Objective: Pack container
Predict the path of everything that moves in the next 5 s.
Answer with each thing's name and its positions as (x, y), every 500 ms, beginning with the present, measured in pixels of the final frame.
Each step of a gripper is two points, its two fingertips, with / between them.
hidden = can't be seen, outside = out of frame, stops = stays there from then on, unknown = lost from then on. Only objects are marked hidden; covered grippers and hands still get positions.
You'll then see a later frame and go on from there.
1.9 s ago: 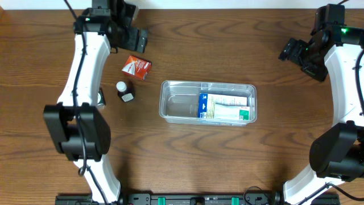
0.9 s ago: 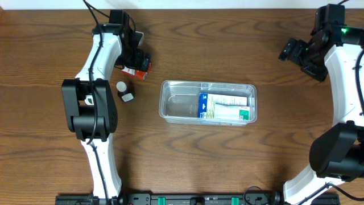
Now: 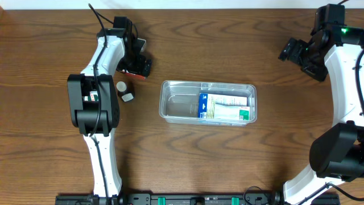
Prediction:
red and white box: (136, 68) (145, 68) (155, 67) (164, 67) (186, 91) (187, 98) (186, 102) (185, 103) stops
robot's left gripper: (126, 68)/(148, 74) (127, 70)/(146, 75) (124, 60)/(145, 64) (155, 67)/(177, 75) (177, 89)/(201, 97) (177, 99)/(200, 102) (174, 102)/(197, 104) (172, 102)/(195, 104) stops

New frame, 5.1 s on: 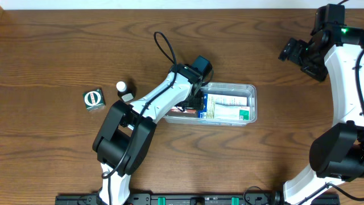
robot's left gripper: (172, 104)/(194, 106) (174, 105)/(192, 106) (173, 105)/(194, 107) (172, 105)/(197, 107) (172, 105)/(197, 107) (173, 94)/(200, 96) (132, 87)/(164, 85) (77, 92)/(109, 84) (75, 101)/(103, 94) (77, 100)/(104, 94) (80, 103)/(106, 98)

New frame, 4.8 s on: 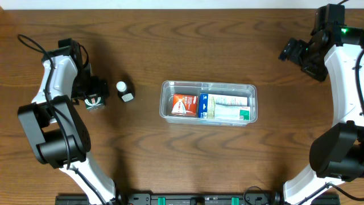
robot's left gripper: (80, 103)/(106, 98) (80, 98)/(105, 93) (82, 102)/(107, 97) (77, 105)/(102, 100) (80, 104)/(99, 99) (83, 105)/(98, 101) (89, 100)/(104, 97) (89, 77)/(106, 74) (136, 69)/(153, 69) (172, 83)/(190, 85) (180, 96)/(197, 99)

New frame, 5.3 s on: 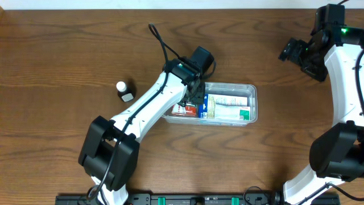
dark bottle with white cap: (125, 92) (125, 92) (125, 92) (125, 92) hidden hidden (125, 92) (126, 92) (126, 92) (137, 90) (148, 88)
robot's left gripper: (180, 96)/(197, 98) (179, 98)/(195, 99) (176, 97)/(197, 99) (175, 97)/(196, 100) (142, 74)/(172, 74) (105, 71)/(132, 64) (112, 85)/(134, 79) (113, 92)/(132, 84) (118, 88)/(127, 84) (120, 88)/(127, 86) (124, 86)/(131, 84)

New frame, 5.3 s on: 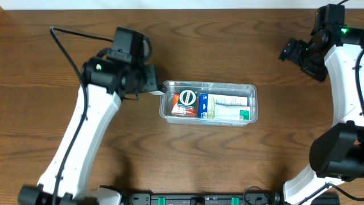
dark bottle with white cap: (155, 87) (172, 94) (179, 102) (187, 110) hidden hidden hidden (183, 113) hidden (183, 113) (183, 113)
robot's left gripper: (146, 82)/(154, 81) (166, 94)/(174, 95) (175, 99)/(182, 99) (179, 102)/(187, 102) (179, 104)/(186, 104) (178, 110)/(185, 110) (172, 109)/(194, 110) (172, 103)/(199, 105) (145, 100)/(179, 109) (105, 142)/(141, 152) (110, 115)/(142, 116)

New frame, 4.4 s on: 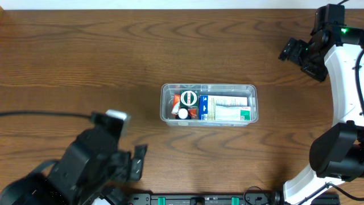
robot's left gripper: (108, 138)/(144, 148) (111, 120)/(144, 123) (110, 102)/(139, 107) (104, 107)/(135, 111) (109, 113)/(139, 118) stops
robot's right gripper: (283, 58)/(309, 73) (283, 58)/(309, 73) (283, 58)/(309, 73) (283, 58)/(309, 73) (283, 58)/(309, 73) (283, 58)/(309, 73) (283, 58)/(309, 73) (283, 58)/(309, 73) (283, 50)/(311, 64) (288, 46)/(323, 60) (305, 69)/(343, 83)

